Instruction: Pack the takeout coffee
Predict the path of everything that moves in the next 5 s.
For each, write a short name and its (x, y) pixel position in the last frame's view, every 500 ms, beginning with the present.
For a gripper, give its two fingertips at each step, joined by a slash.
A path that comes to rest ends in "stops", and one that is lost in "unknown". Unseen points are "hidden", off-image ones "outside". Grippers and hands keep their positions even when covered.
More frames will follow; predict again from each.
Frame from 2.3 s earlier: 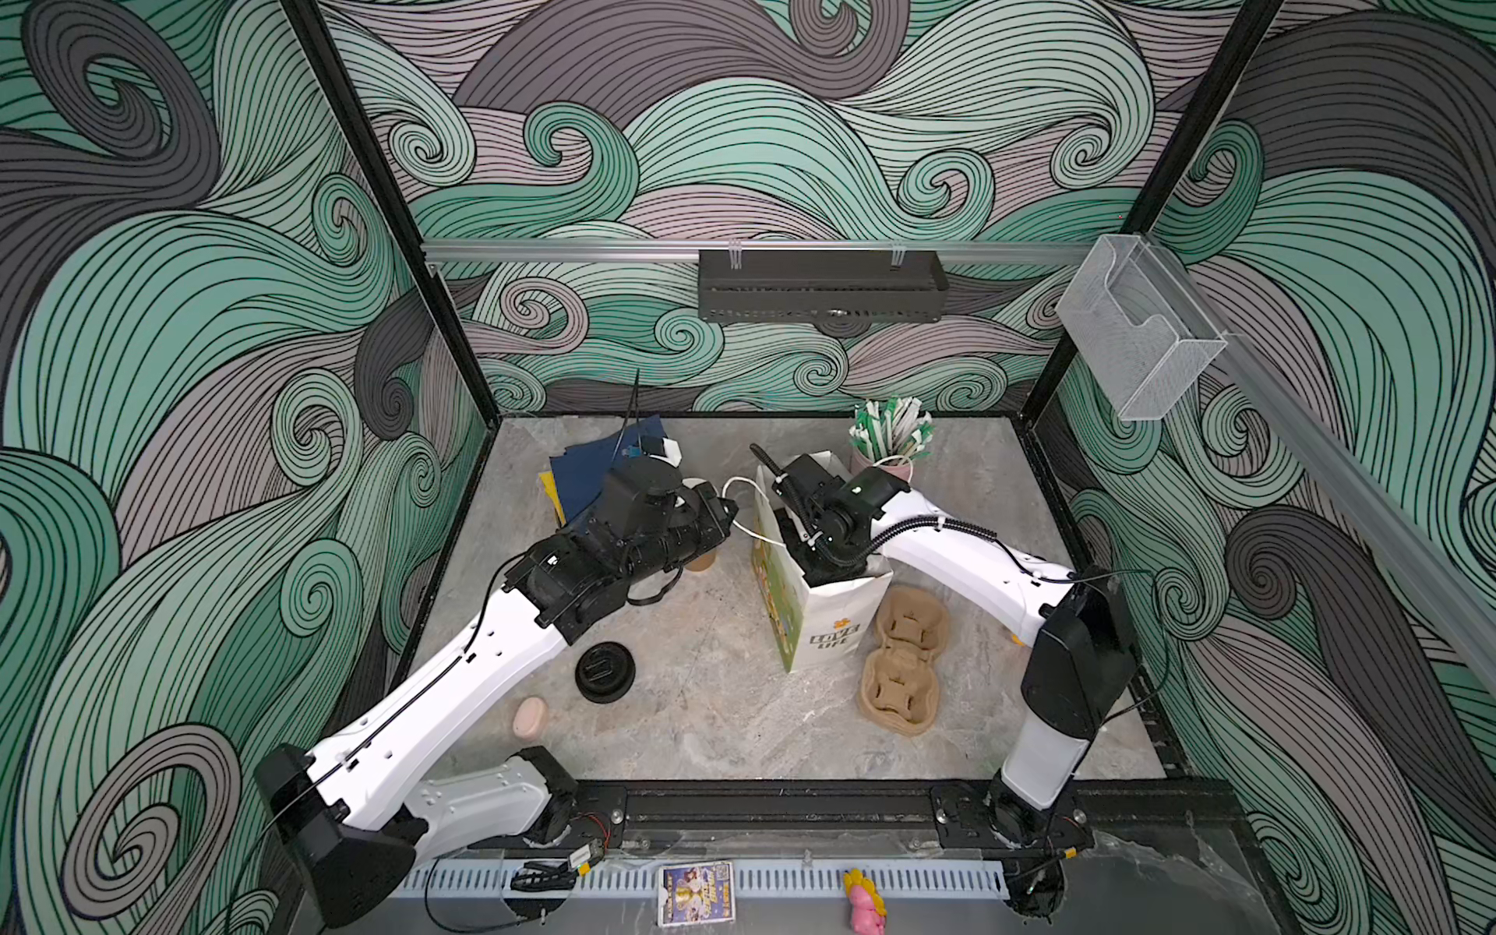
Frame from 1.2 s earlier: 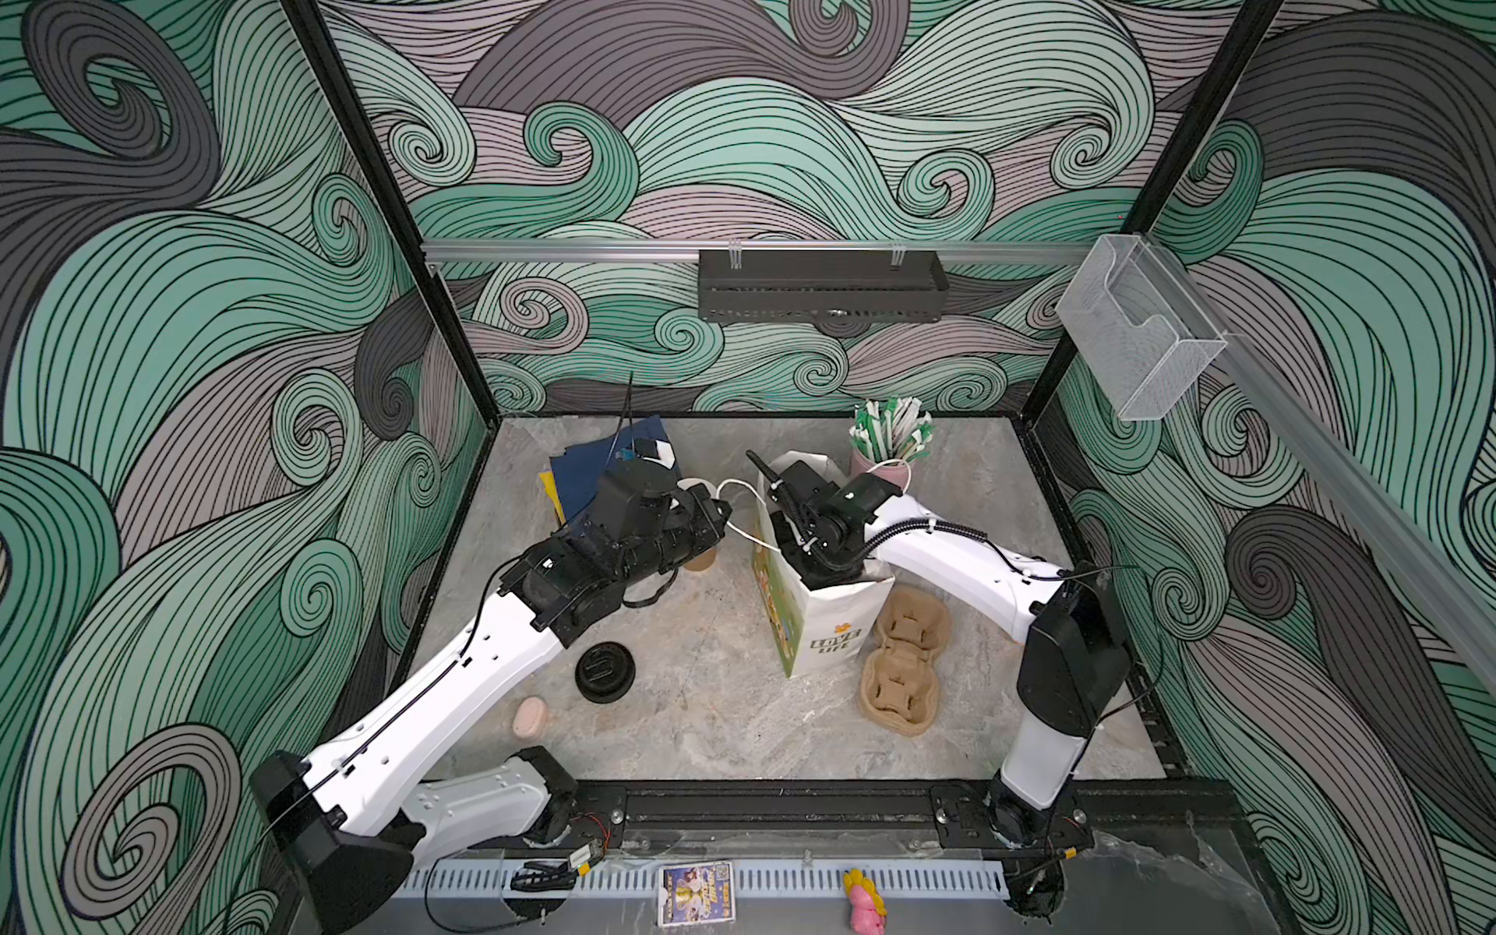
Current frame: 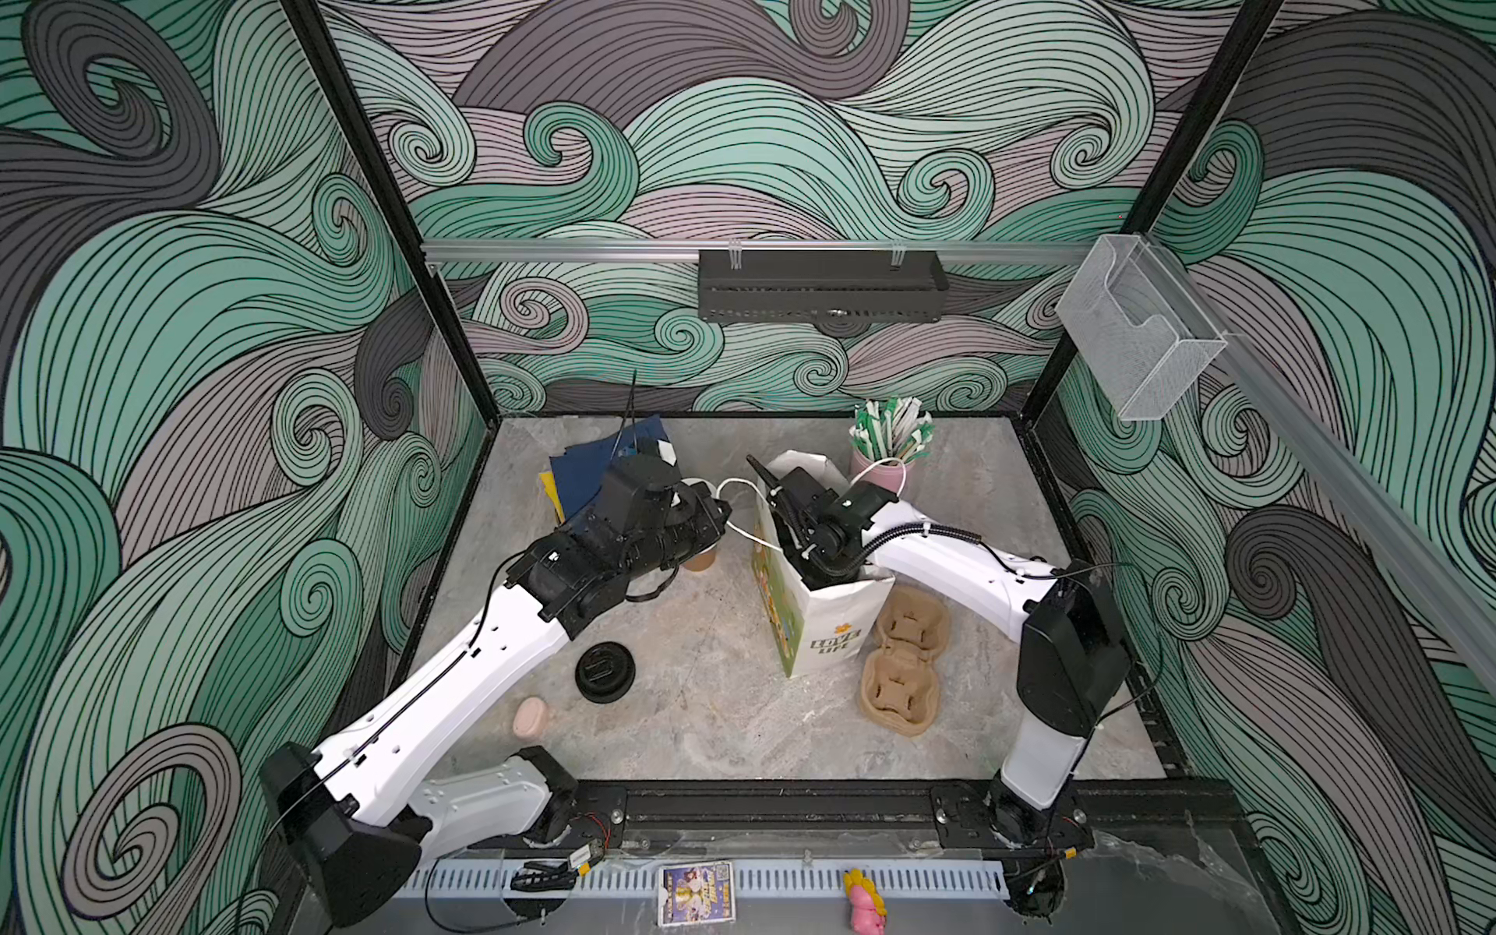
robot's left gripper: (726, 508)/(726, 507) (728, 510)/(729, 509) (729, 509)/(730, 508) (728, 511)/(729, 510) (725, 514)/(727, 513) (722, 518)/(723, 518) (714, 518)/(733, 506) (668, 472)/(699, 457) (684, 460)/(715, 445) (684, 450)/(714, 435) (683, 445)/(712, 430)
robot's right gripper: (787, 592)/(822, 582) (787, 593)/(822, 583) (796, 604)/(839, 591) (800, 598)/(844, 586) (796, 580)/(841, 571) (790, 536)/(836, 527) (825, 471)/(866, 456) (934, 456)/(969, 462) (898, 449)/(925, 458) (893, 449)/(911, 456) (897, 451)/(904, 454)

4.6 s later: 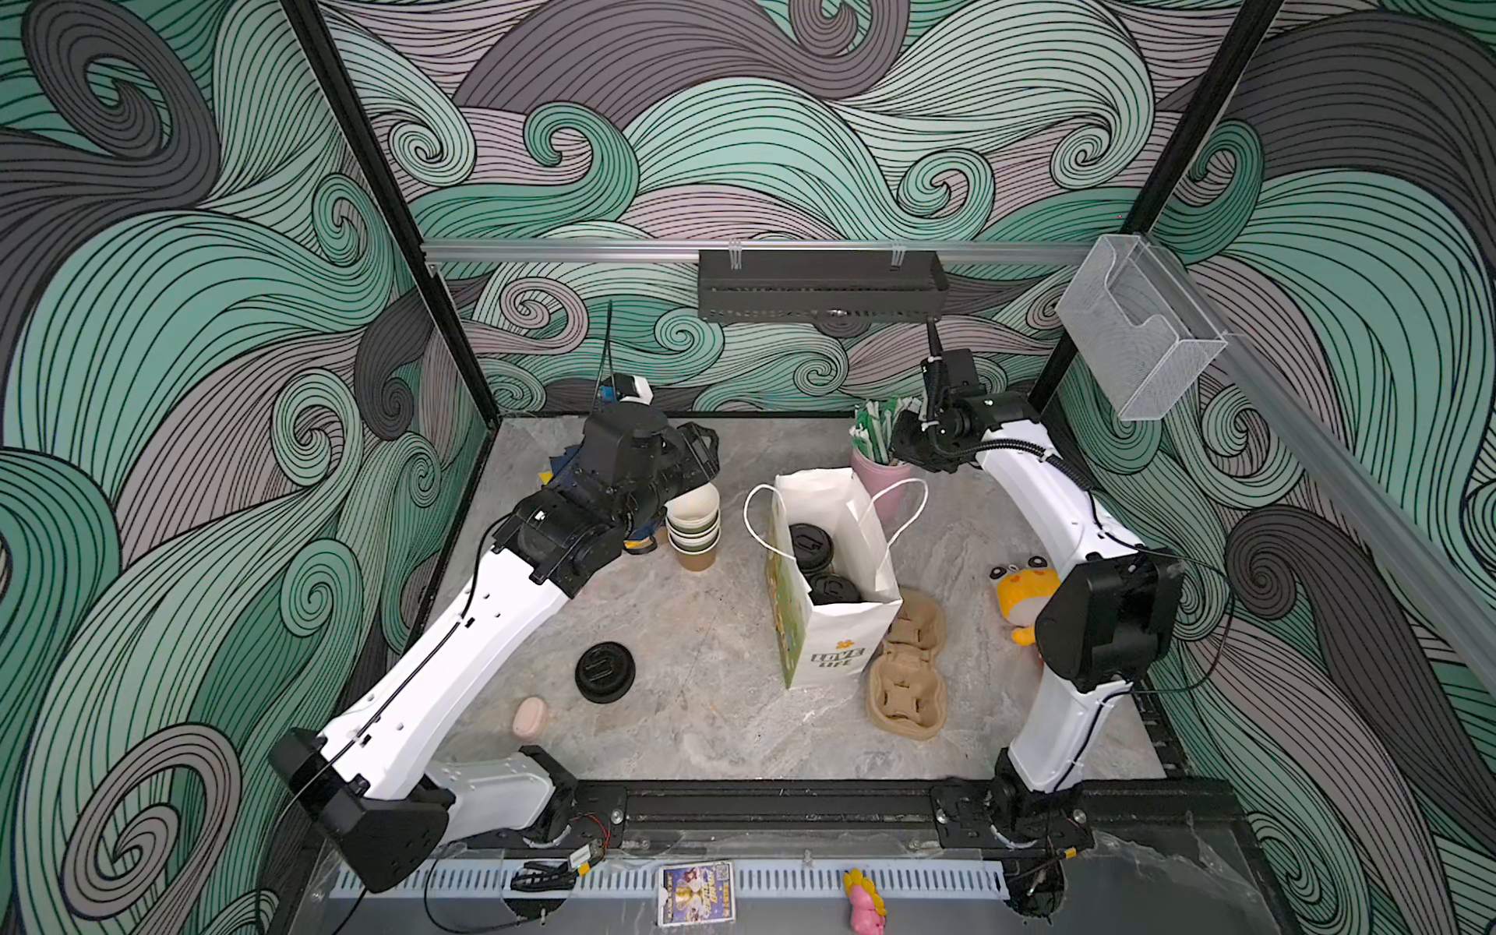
wooden stir stick: hidden hidden hidden (912, 453) (895, 484) (874, 523) (854, 561) (825, 553) (800, 536) stops
robot's left gripper: (683, 450)/(714, 435) (683, 445)/(712, 430) (685, 445)/(713, 430) (690, 448)/(719, 433) (698, 451)/(727, 437) (735, 489)/(765, 478) (739, 510)/(761, 502) (740, 523)/(756, 517) (741, 519)/(755, 513) (736, 505)/(752, 498) (737, 489)/(754, 481)
robot's right gripper: (895, 447)/(911, 453) (898, 451)/(903, 453) (914, 440)/(916, 441) (934, 436)/(936, 437) (991, 429)/(993, 429) (1010, 446)/(1011, 446) (892, 527)/(894, 527) (819, 527)/(830, 524) (824, 470)/(857, 462) (951, 463)/(975, 469) (913, 432)/(933, 438)

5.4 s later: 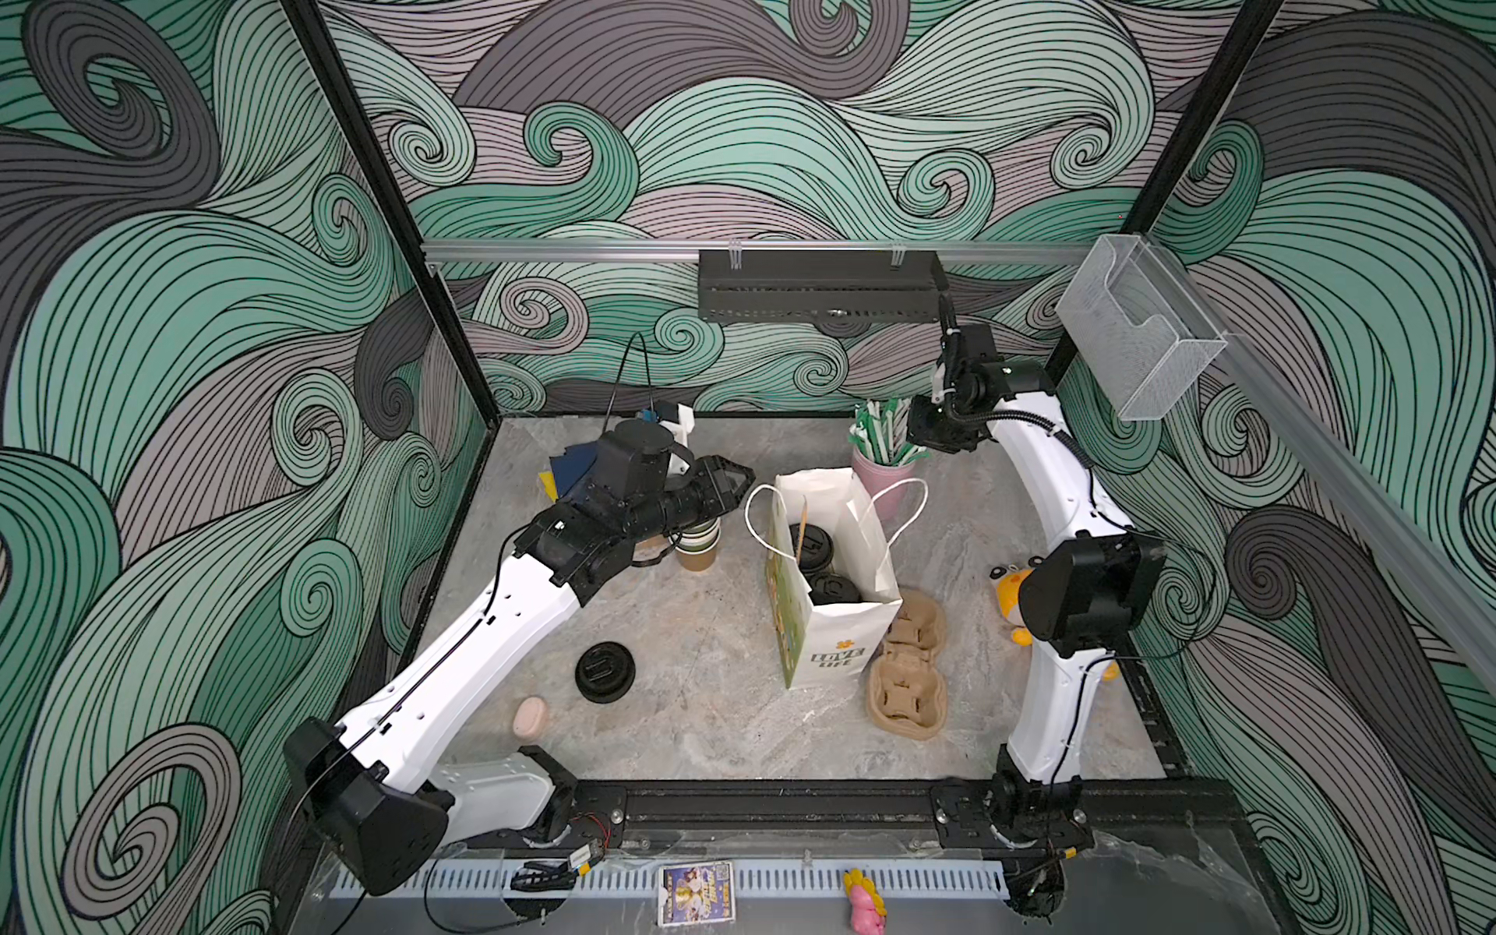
paper-wrapped straw: (893, 439) (893, 439) (903, 442) (923, 450) (965, 457) (951, 489) (857, 550) (823, 553) (810, 548) (802, 544) (795, 540)
robot's left gripper: (736, 482)/(753, 474) (735, 482)/(752, 474) (732, 480)/(749, 472) (725, 477)/(745, 468) (716, 475)/(738, 466) (706, 479)/(728, 471) (683, 499)/(705, 490) (681, 504)/(703, 495) (673, 507)/(695, 497) (660, 508)/(683, 497) (623, 532)/(647, 515)
robot's right gripper: (909, 437)/(925, 441) (914, 440)/(919, 442) (922, 434)/(923, 434) (961, 410)/(963, 410) (1031, 429)/(1033, 429) (1043, 461)/(1044, 461) (898, 507)/(900, 507) (833, 514)/(834, 513) (798, 511)/(810, 506) (839, 483)/(858, 477) (945, 531)/(968, 531)

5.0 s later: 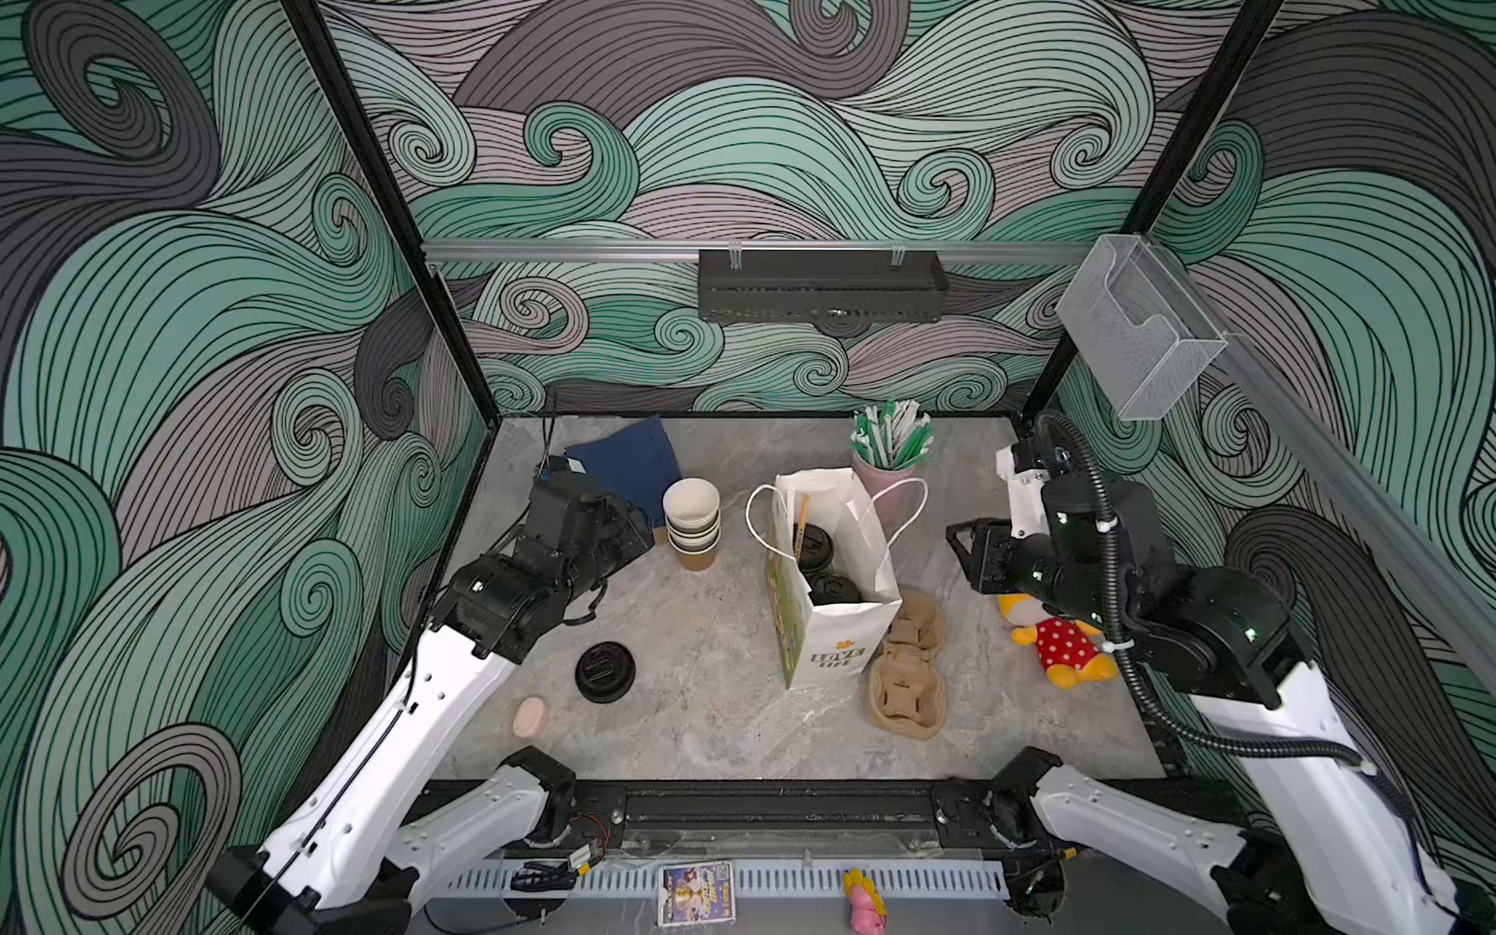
navy blue napkin: (615, 479) (615, 479) (615, 479) (615, 479) (615, 479) (615, 479) (615, 479) (612, 479) (598, 479) (591, 498) (580, 580)
robot's left gripper: (623, 532)/(647, 515) (582, 522)/(605, 504) (565, 544)/(578, 528) (561, 531)/(572, 516) (566, 515)/(573, 506) (570, 521)/(577, 512) (575, 522)/(579, 516) (577, 499)/(578, 498) (545, 418)/(546, 417) (535, 462)/(536, 461) (553, 539)/(554, 537)
robot's right gripper: (945, 531)/(968, 531) (930, 504)/(954, 506) (909, 489)/(933, 490) (906, 484)/(929, 485) (906, 485)/(929, 487) (907, 488)/(930, 490) (909, 488)/(932, 490) (930, 486)/(954, 488) (918, 452)/(940, 451) (711, 485)/(731, 458) (616, 591)/(624, 538)

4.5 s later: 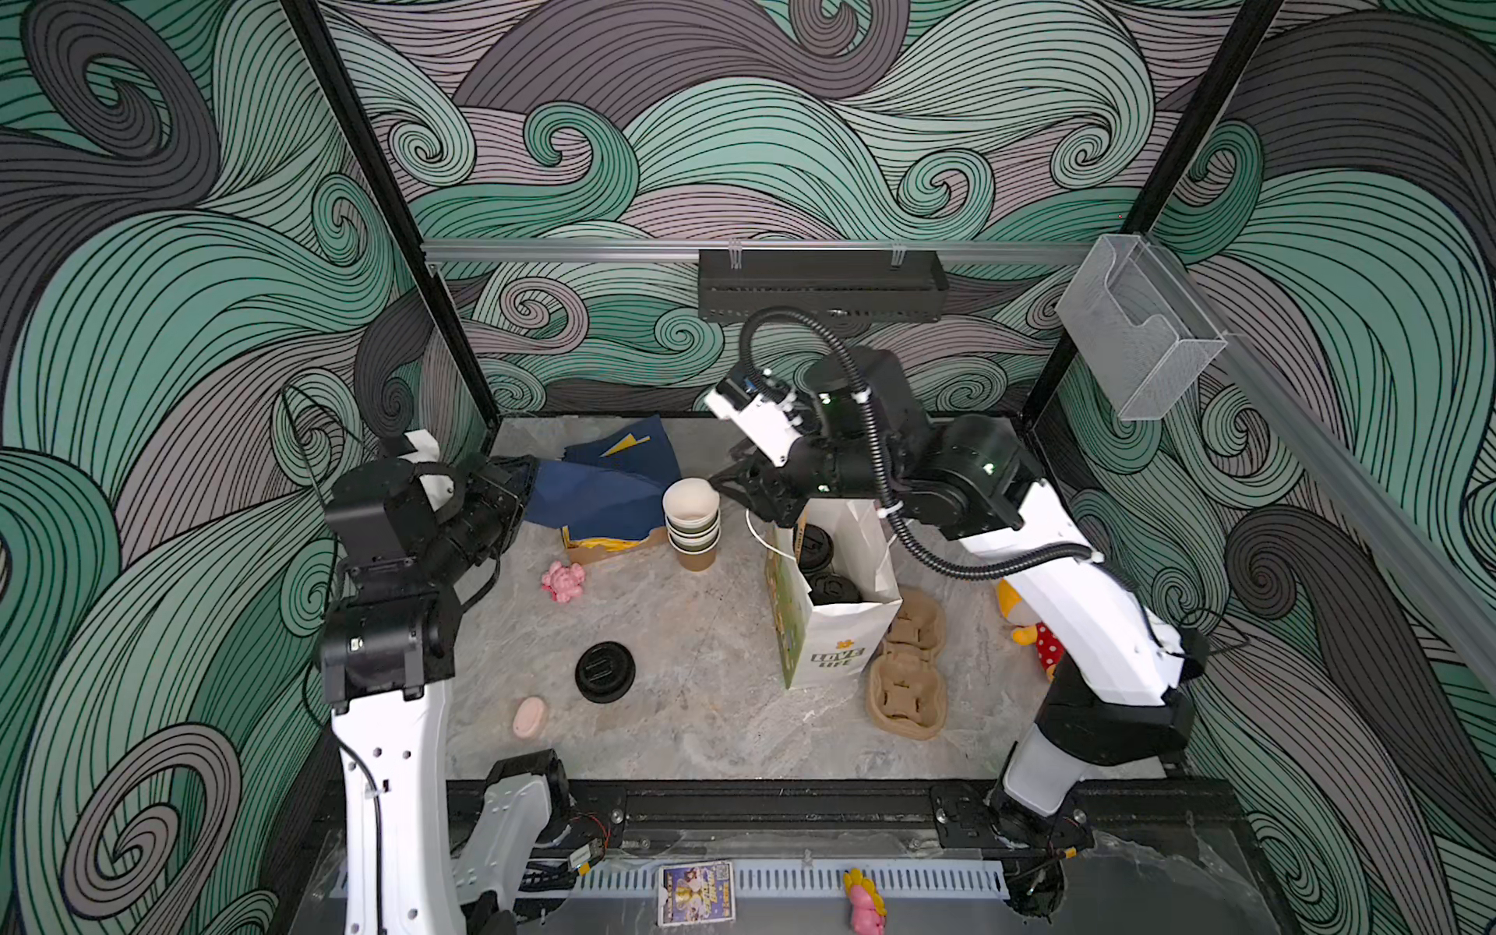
navy blue napkin: (591, 498) (580, 580) (610, 617) (641, 596) (719, 543) (709, 523) (658, 509) (656, 509) (671, 534) (664, 572) (653, 588)
robot's left gripper: (535, 462)/(536, 461) (553, 539)/(554, 537) (558, 573)/(558, 572) (501, 552)/(518, 515) (562, 509)/(583, 492) (646, 546)/(661, 540) (683, 538)/(701, 534) (680, 525)/(683, 524) (670, 526)/(671, 525) (669, 572)/(670, 570) (661, 583)/(661, 582)
robot's right gripper: (711, 485)/(731, 458) (616, 591)/(624, 538) (597, 582)/(599, 569) (632, 588)/(632, 586) (749, 501)/(750, 500) (707, 511)/(708, 510) (648, 481)/(648, 481) (638, 479)/(639, 479) (750, 530)/(781, 481) (708, 657)/(696, 586) (690, 618)/(685, 598)

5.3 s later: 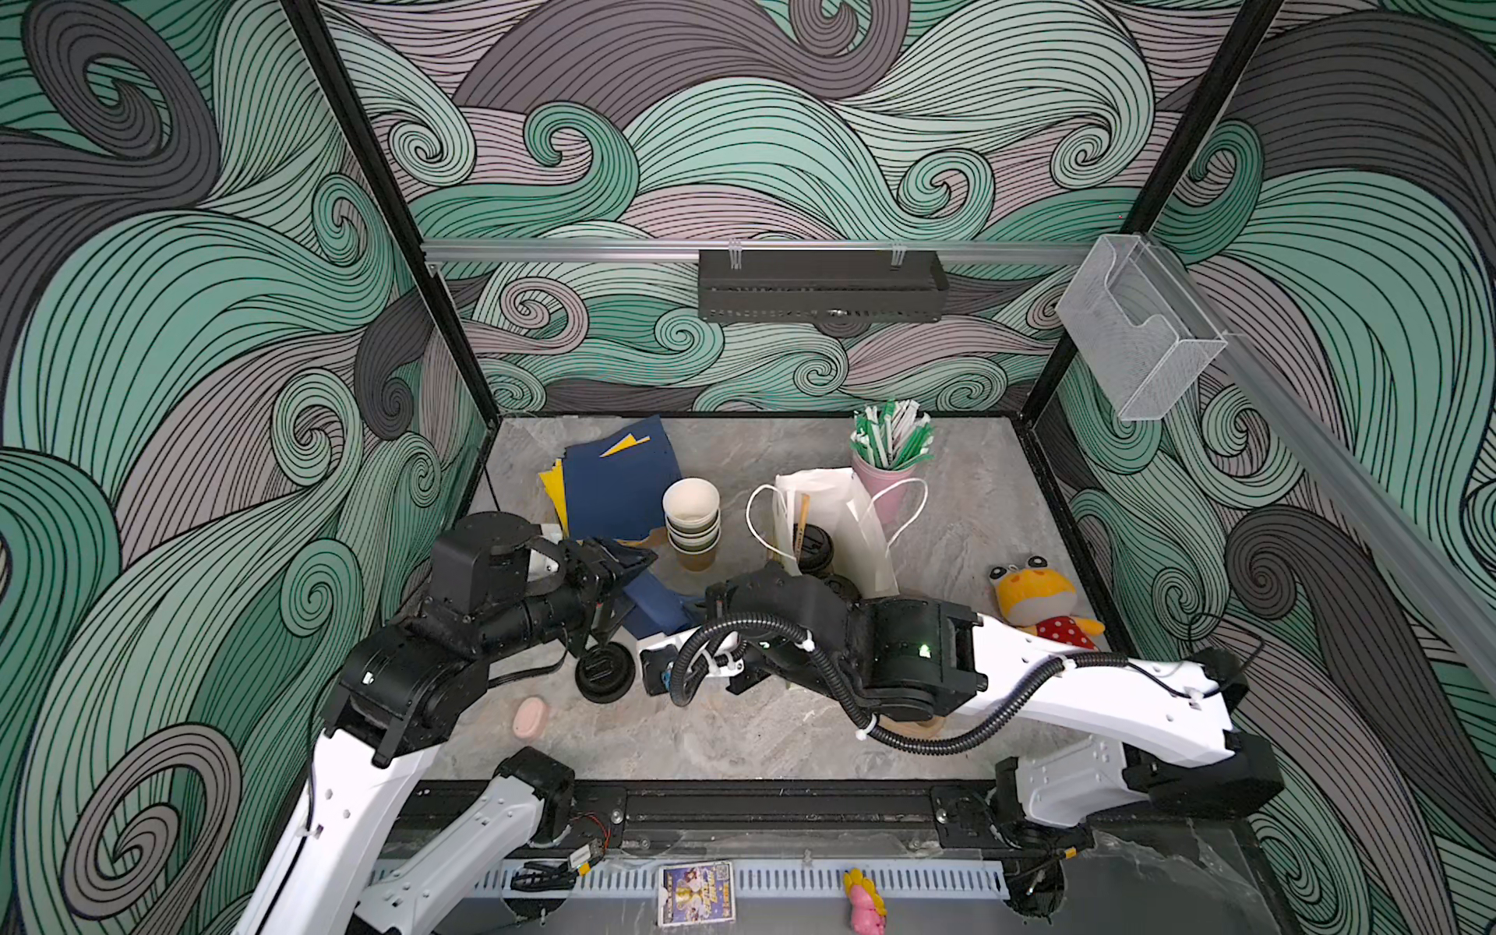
navy blue napkin: (650, 596) (734, 549) (818, 503) (844, 556) (832, 561) (837, 561) (837, 566) stops
robot's left gripper: (644, 590)/(655, 552) (584, 511)/(607, 473) (606, 511)/(632, 477) (603, 521)/(627, 486) (608, 526)/(633, 492) (608, 528)/(633, 494) (616, 522)/(641, 489) (609, 526)/(634, 492) (609, 531)/(636, 499) (615, 531)/(647, 502) (578, 533)/(608, 508)
robot's right gripper: (687, 610)/(687, 608) (885, 498)/(887, 496) (897, 463)/(898, 462) (846, 532)/(847, 531) (815, 557)/(816, 557) (813, 556)/(846, 543) (806, 548)/(821, 543) (813, 594)/(823, 590) (806, 590)/(828, 583) (833, 528)/(866, 520) (856, 491)/(889, 481)

